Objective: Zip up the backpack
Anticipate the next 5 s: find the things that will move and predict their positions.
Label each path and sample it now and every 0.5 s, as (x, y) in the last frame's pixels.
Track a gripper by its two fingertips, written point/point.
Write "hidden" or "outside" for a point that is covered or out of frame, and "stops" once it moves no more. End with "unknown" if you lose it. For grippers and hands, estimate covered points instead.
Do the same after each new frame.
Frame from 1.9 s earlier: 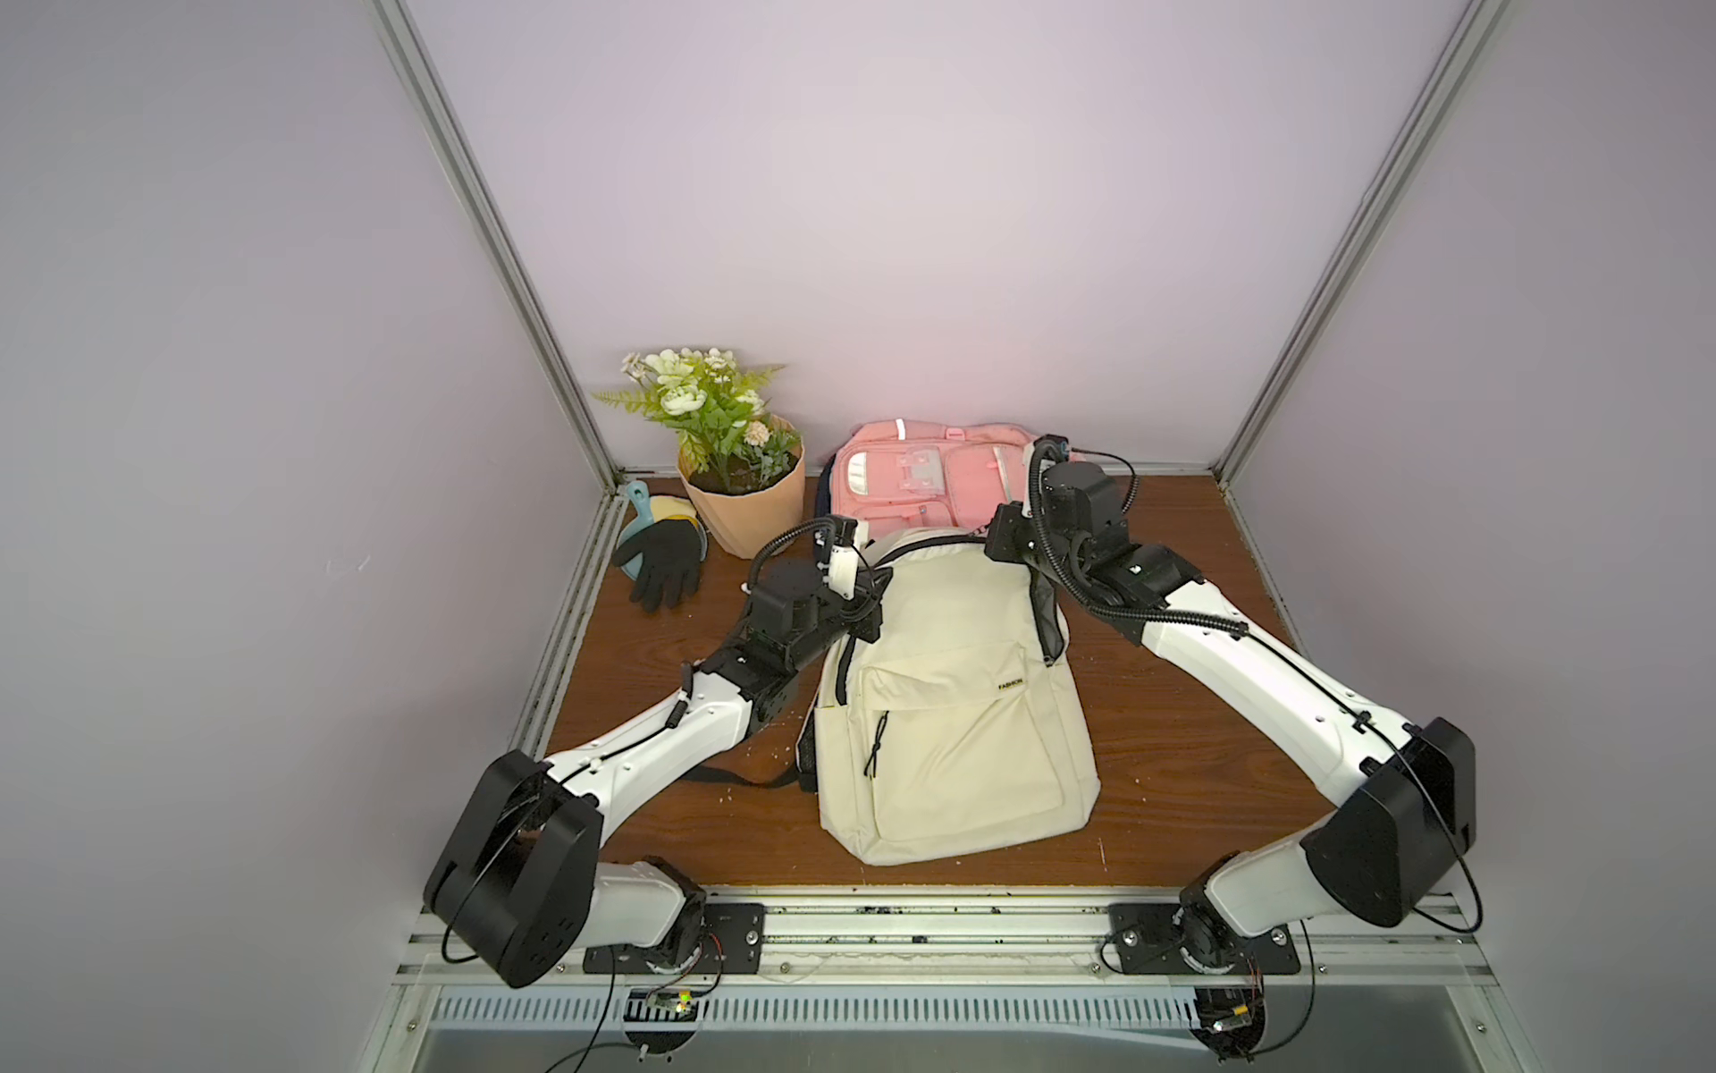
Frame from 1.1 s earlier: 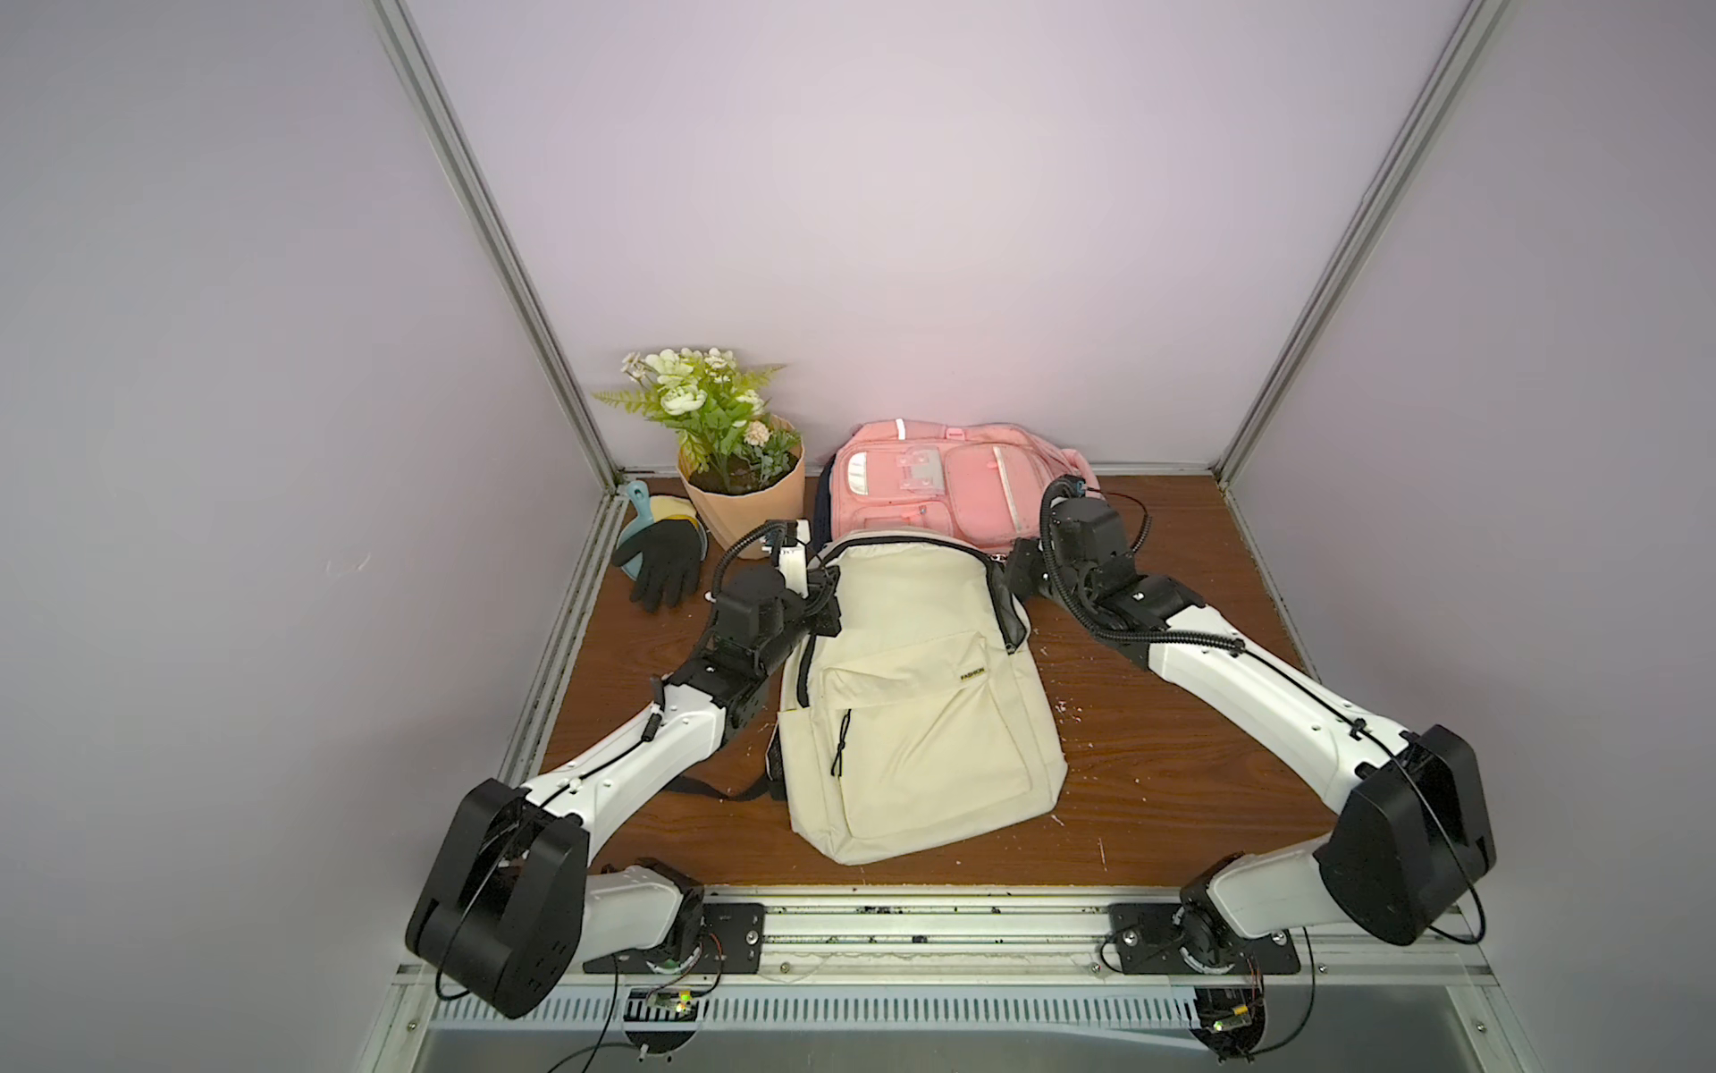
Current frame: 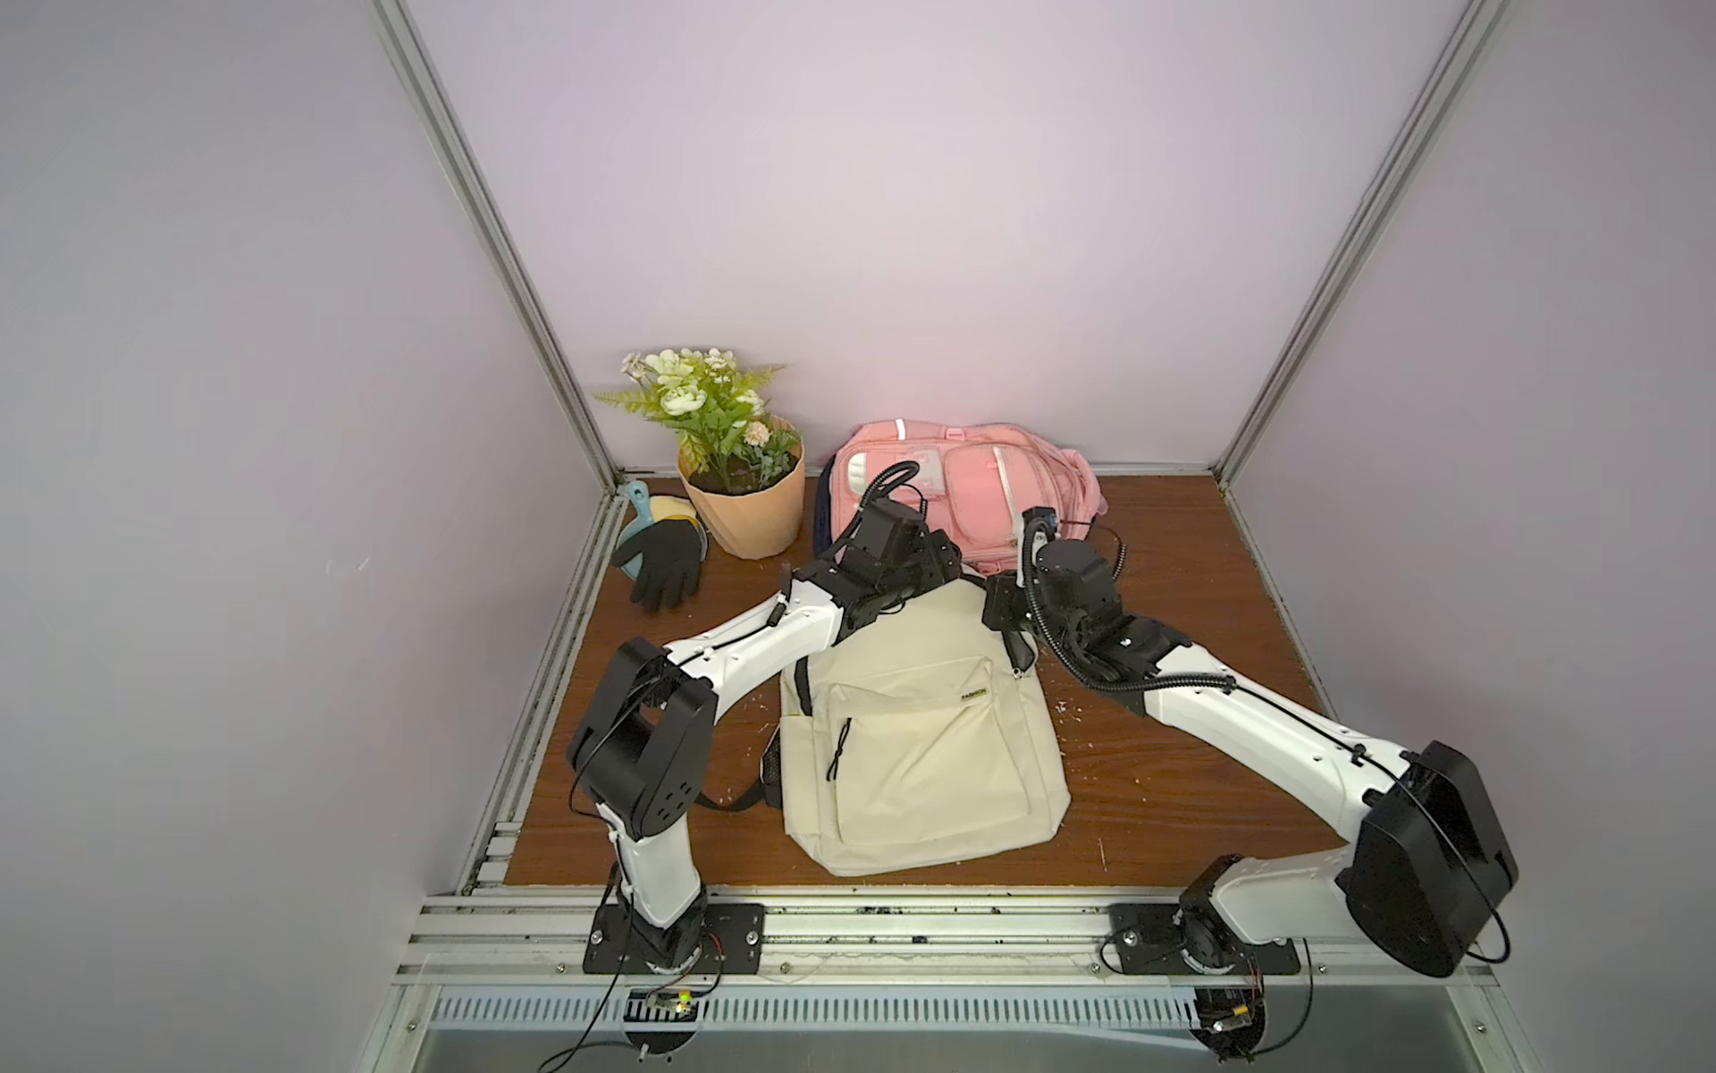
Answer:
cream backpack: (920, 724) (921, 726) (922, 727) (920, 726) (917, 714) (927, 699) (950, 702) (1024, 704) (1104, 697) (1165, 684) (1225, 671)
robot's left gripper: (918, 579)/(961, 552) (900, 562)/(953, 563) (944, 562)/(977, 591) (966, 575)/(969, 578) (944, 561)/(947, 564) (926, 518)/(942, 527) (791, 585)/(853, 579) (853, 682)/(887, 682) (1051, 626)/(1055, 626) (1107, 592)/(1136, 596) (980, 551)/(1043, 556)
robot's right gripper: (980, 577)/(980, 577) (986, 577)/(986, 577) (985, 578)/(985, 578) (994, 578)/(994, 578) (1013, 636)/(1013, 636) (1023, 650)/(1023, 650) (1062, 634)/(1062, 634) (1120, 636)/(1120, 636) (1227, 622)/(1227, 622) (1236, 581)/(1268, 622) (1153, 576)/(1191, 613)

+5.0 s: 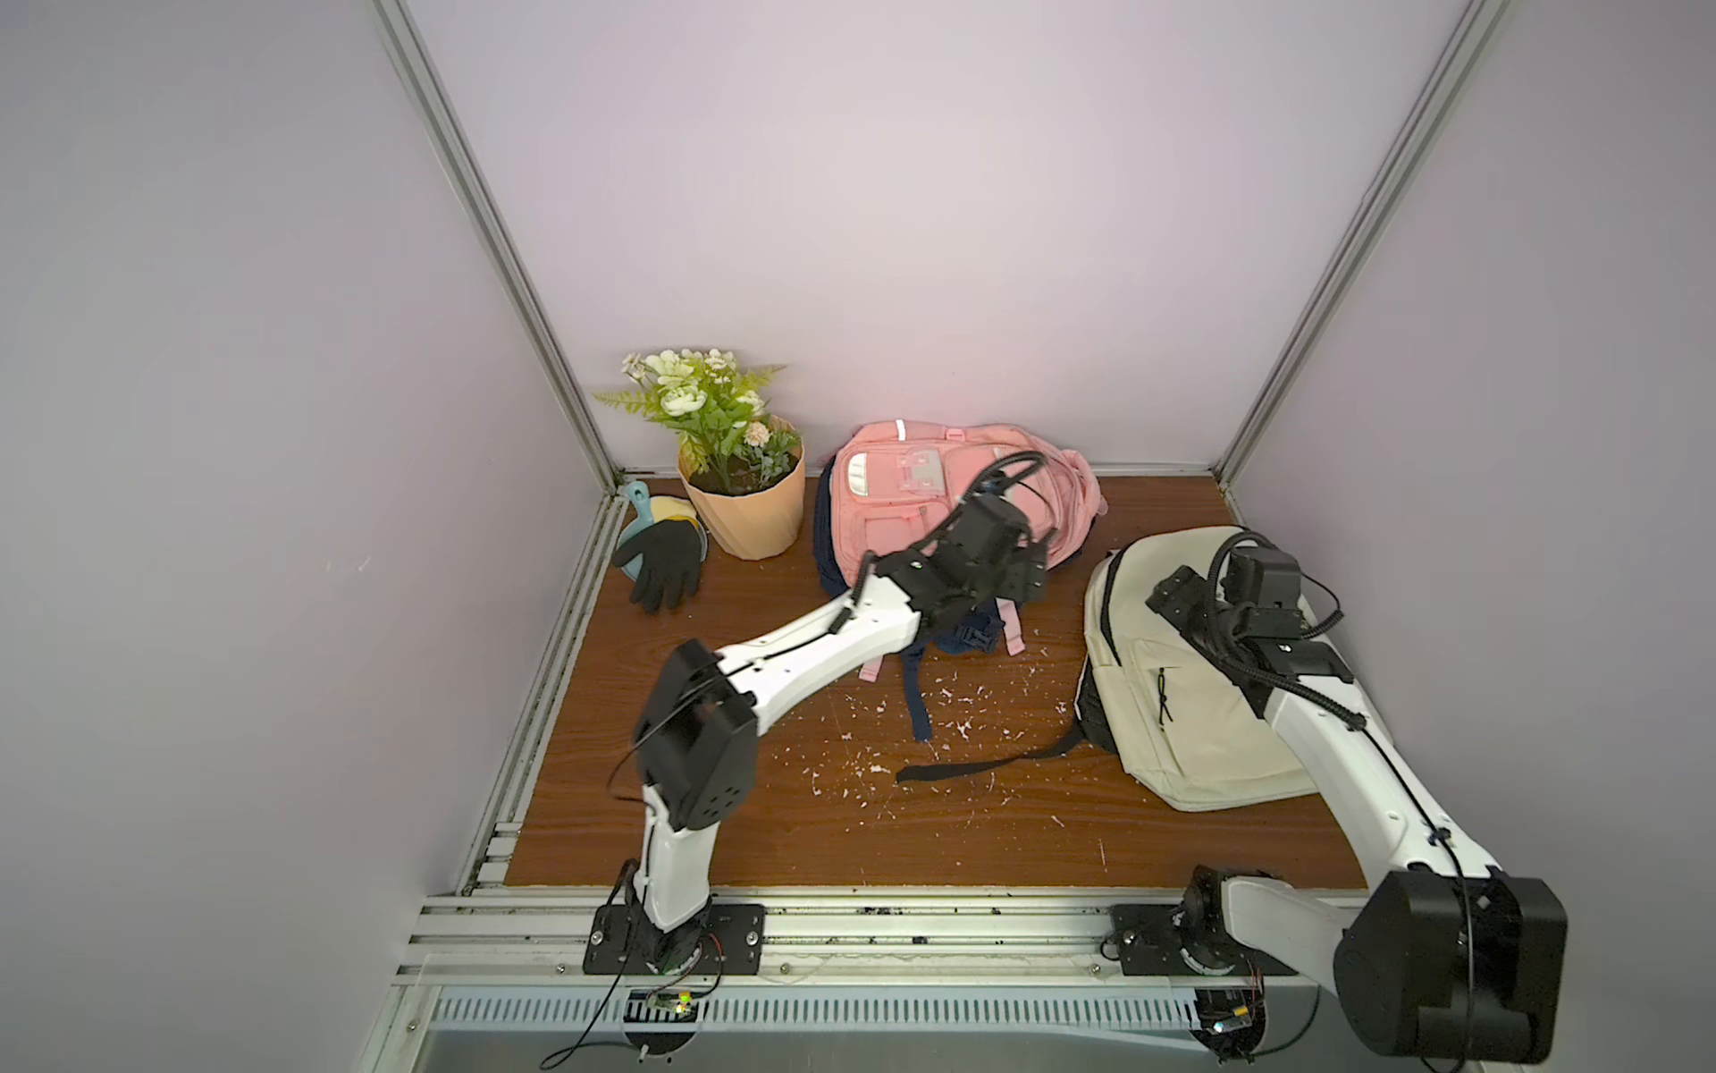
pink backpack: (957, 507) (957, 507) (957, 507) (957, 509) (967, 524) (977, 563) (982, 572) stops
robot's left gripper: (980, 551)/(1042, 555) (811, 579)/(865, 563) (830, 568)/(866, 558) (852, 551)/(855, 550) (845, 542)/(849, 541) (827, 553)/(861, 545) (846, 615)/(898, 600) (870, 614)/(899, 606) (874, 594)/(891, 589) stops
robot's right gripper: (1153, 576)/(1191, 613) (1051, 535)/(1088, 561) (1034, 531)/(1060, 548) (1042, 532)/(1044, 533) (1045, 548)/(1048, 549) (996, 669)/(1029, 674) (1064, 596)/(1112, 616) (1062, 634)/(1077, 640) (1028, 670)/(1052, 677) (1063, 611)/(1099, 626) (1074, 636)/(1075, 637)

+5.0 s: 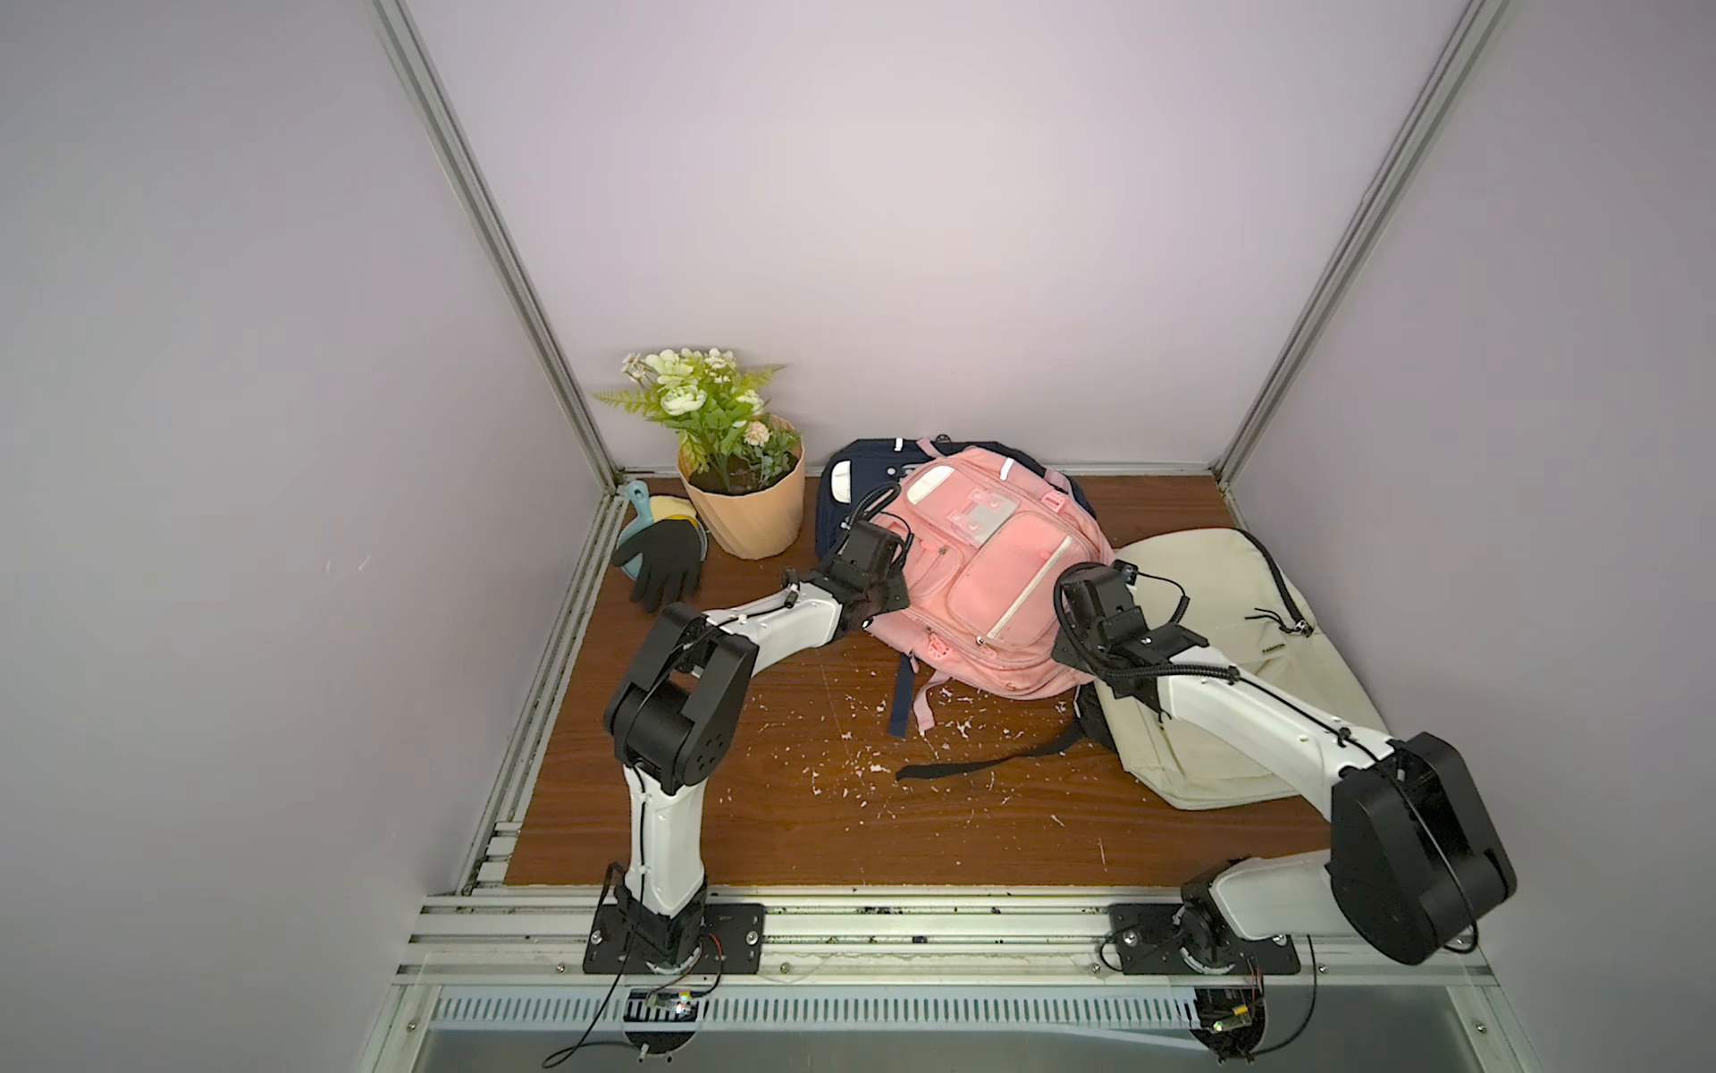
pink backpack: (992, 571) (979, 587) (965, 599) stops
robot's left gripper: (885, 588)/(890, 586) (863, 587)/(873, 584) (885, 617)/(921, 611) (911, 630)/(933, 627) (919, 631)/(930, 630) (920, 632)/(929, 630) (922, 631)/(927, 630) (923, 627)/(927, 626) (924, 614)/(928, 614) (874, 640)/(910, 631) (899, 666)/(925, 658)
robot's right gripper: (1074, 636)/(1075, 637) (1024, 692)/(1025, 692) (1007, 689)/(1034, 694) (951, 702)/(972, 703) (927, 696)/(946, 698) (919, 690)/(938, 692) (922, 682)/(934, 683) (932, 685)/(935, 685) (965, 695)/(968, 695) (943, 710)/(945, 709) (926, 715)/(929, 715)

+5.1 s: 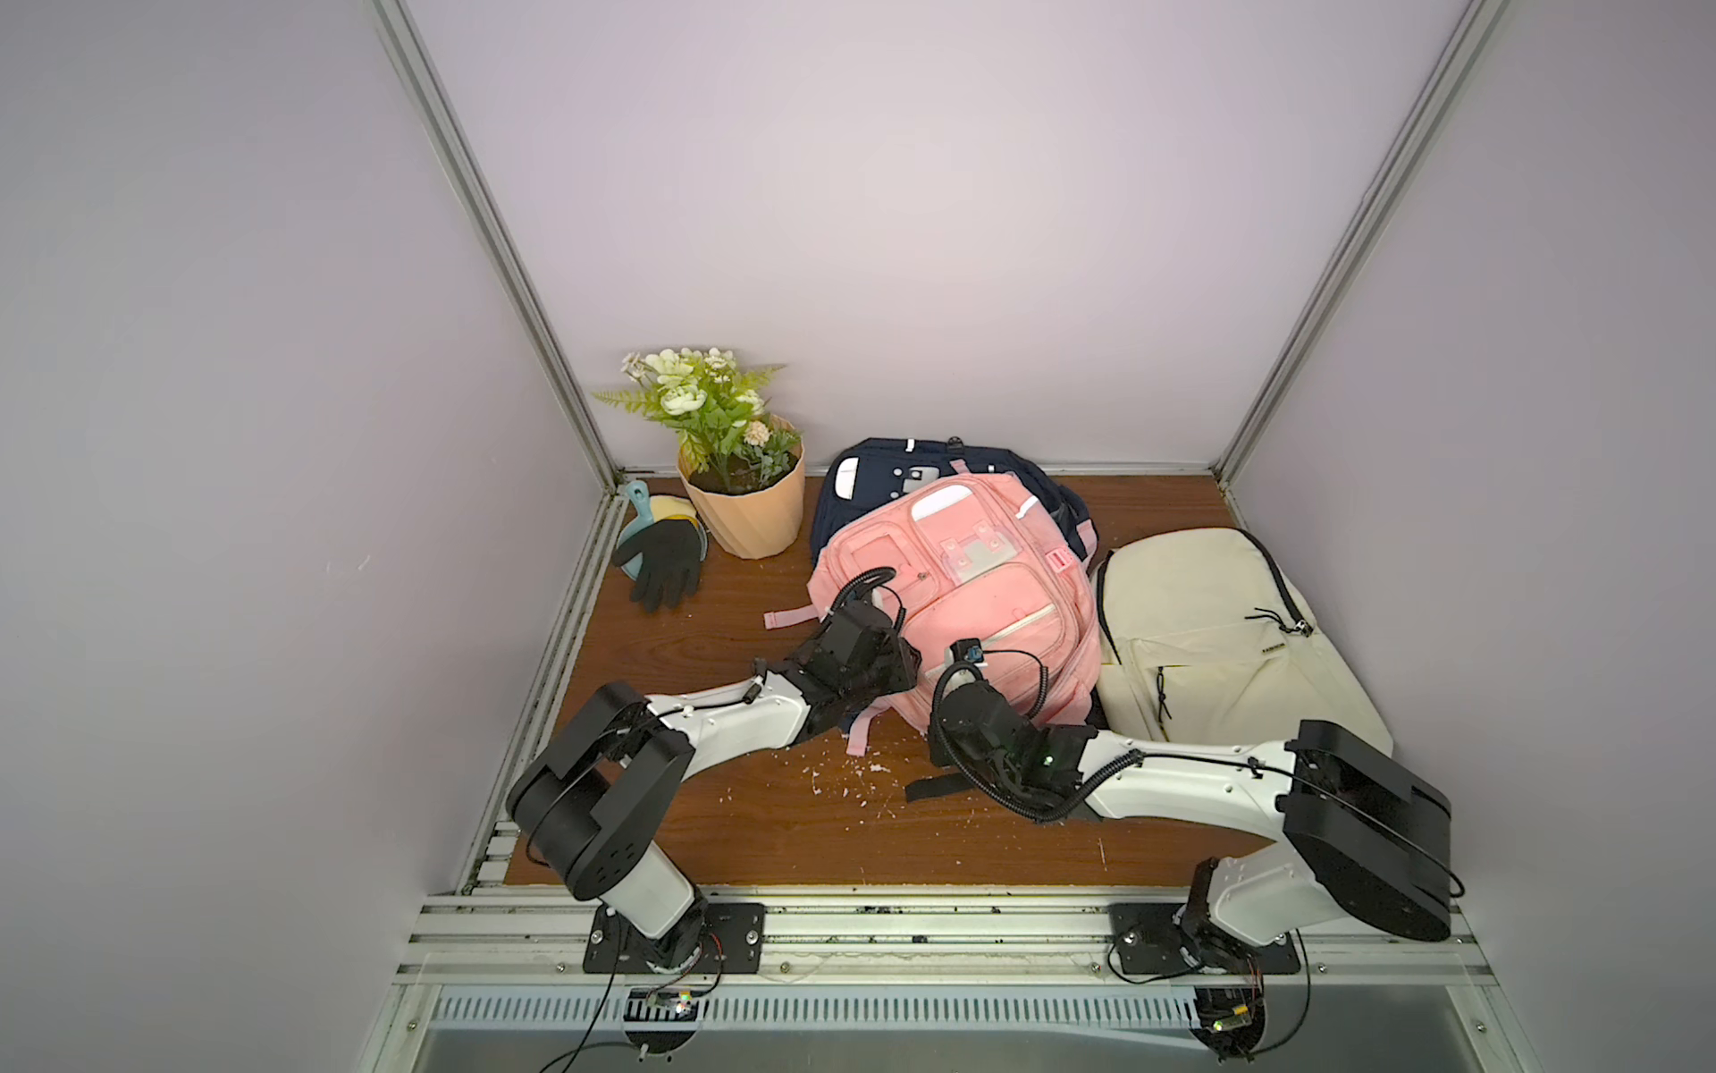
pink backpack: (960, 609) (965, 610) (970, 612) (962, 613) (952, 619) (943, 629) (938, 633) (933, 635) (930, 638) stops
robot's left gripper: (902, 666)/(923, 659) (900, 663)/(901, 663) (892, 659)/(914, 653) (917, 673)/(944, 666) (918, 667)/(924, 665) (895, 662)/(901, 660) (877, 701)/(910, 689) (895, 718)/(916, 709) (897, 707)/(901, 705) (882, 707)/(887, 705) (866, 711)/(883, 708)
robot's right gripper: (925, 718)/(927, 717) (946, 712)/(948, 711) (967, 721)/(969, 721) (939, 728)/(942, 727) (931, 728)/(934, 728) (946, 727)/(948, 726) (932, 747)/(934, 746) (915, 753)/(918, 751) (928, 745)/(931, 744) (971, 728)/(973, 728) (999, 712)/(1001, 712)

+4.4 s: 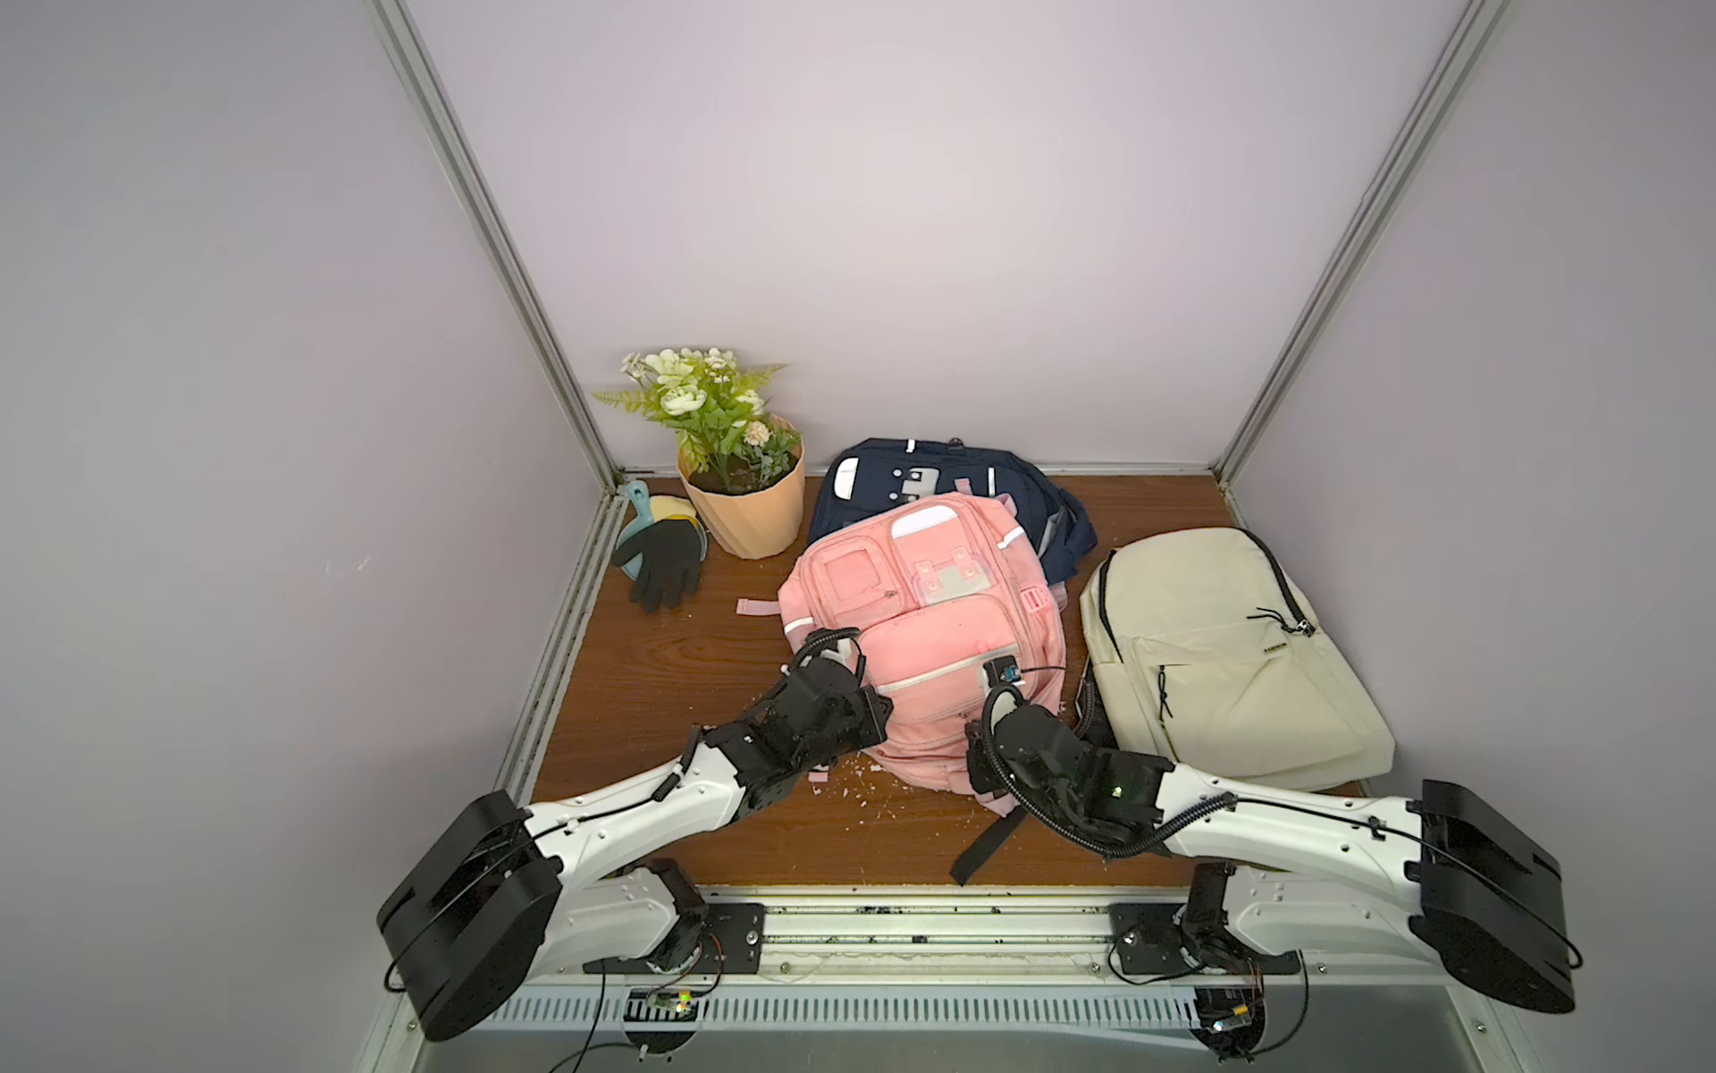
robot's left gripper: (884, 705)/(889, 703) (874, 710)/(882, 707) (903, 685)/(950, 712) (943, 677)/(969, 700) (942, 695)/(946, 699) (935, 693)/(953, 710) (966, 679)/(984, 697) (963, 693)/(966, 696) (967, 705)/(970, 708) (967, 692)/(993, 715) (816, 621)/(876, 621)
robot's right gripper: (967, 729)/(969, 728) (999, 712)/(1001, 712) (992, 709)/(994, 708) (985, 705)/(988, 705) (1003, 687)/(1005, 687) (1002, 683)/(1005, 683) (994, 690)/(996, 689) (1005, 666)/(1007, 665) (1001, 648)/(1003, 648) (1017, 640)/(1019, 640) (1030, 639)/(1062, 644)

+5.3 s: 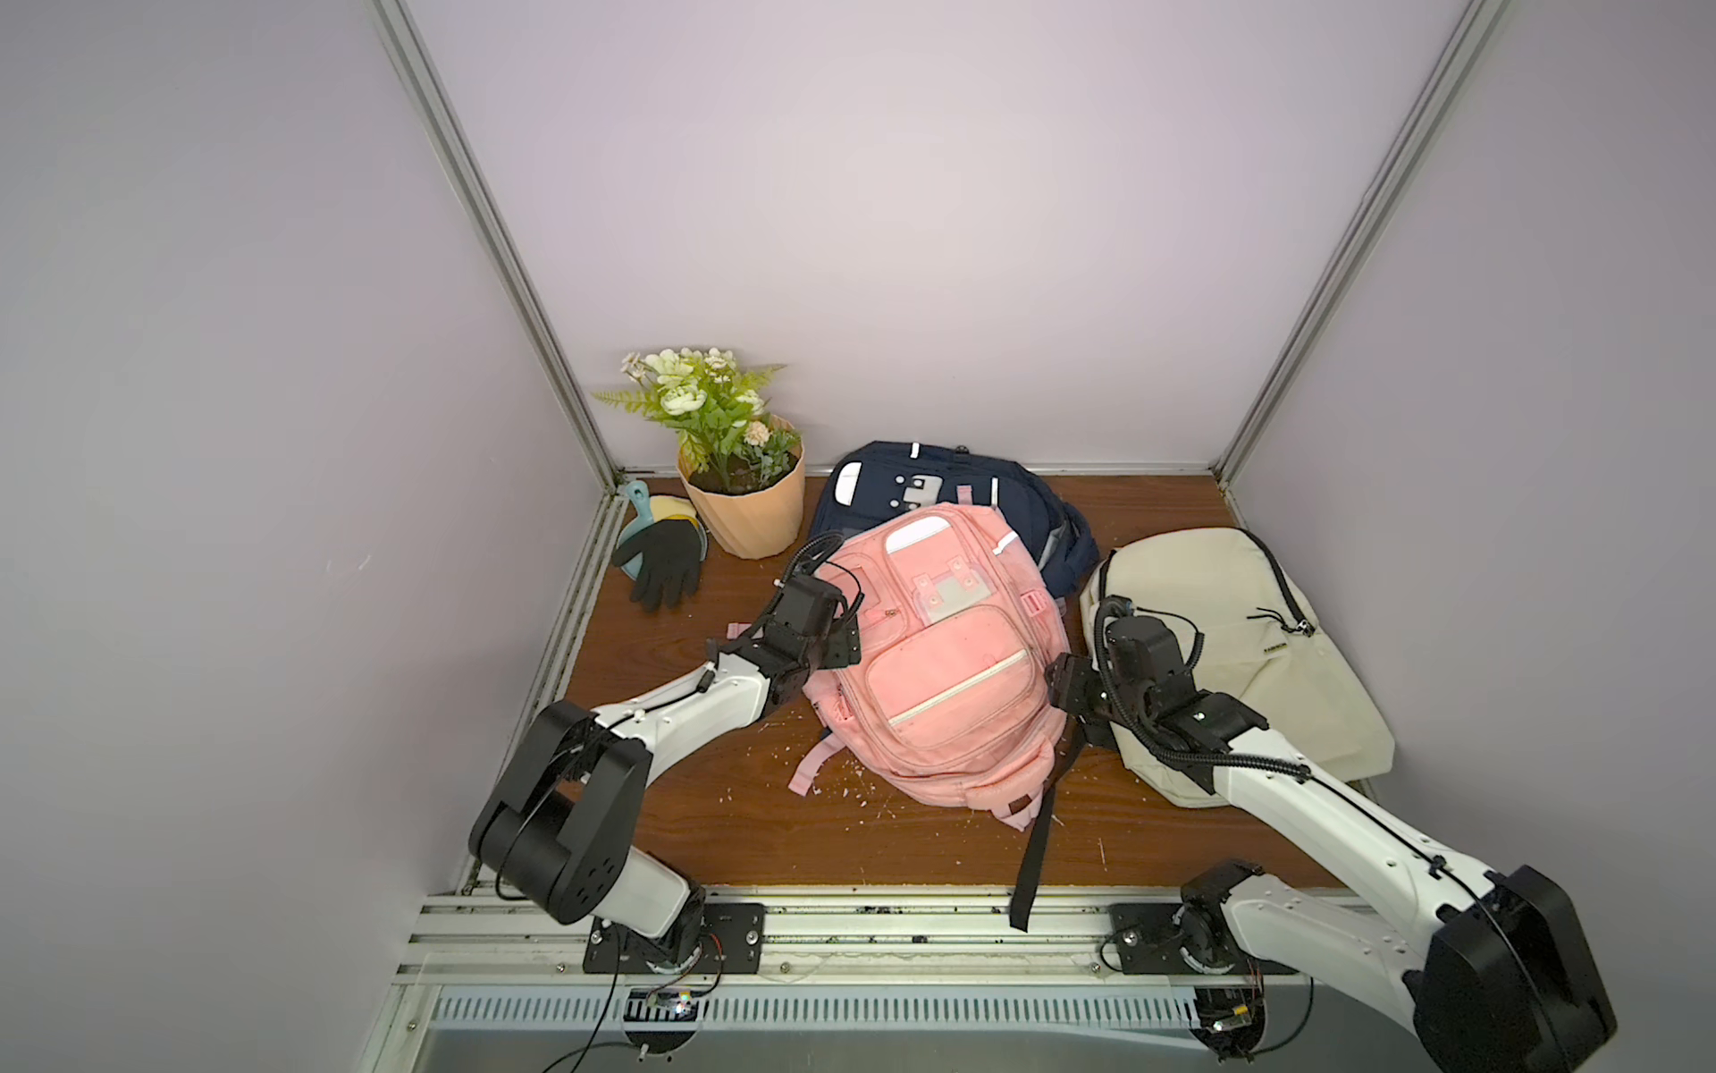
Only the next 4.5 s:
pink backpack: (938, 657) (941, 655) (944, 655) (937, 648) (942, 635) (945, 633) (948, 631) (949, 630) (949, 623) (952, 613)
robot's left gripper: (801, 635)/(853, 627) (824, 635)/(856, 628) (833, 635)/(839, 633) (849, 659)/(853, 657) (869, 681)/(873, 680) (875, 678)/(879, 676) (876, 678)/(879, 676) (878, 677)/(882, 675) (871, 659)/(874, 657) (864, 605)/(867, 604)
robot's right gripper: (1039, 665)/(1073, 674) (1028, 691)/(1062, 703) (1047, 685)/(1049, 686) (1055, 608)/(1057, 608) (1001, 572)/(1033, 578) (948, 736)/(973, 729) (920, 743)/(944, 735) (922, 730)/(932, 727) (931, 726)/(933, 725) (958, 726)/(960, 725)

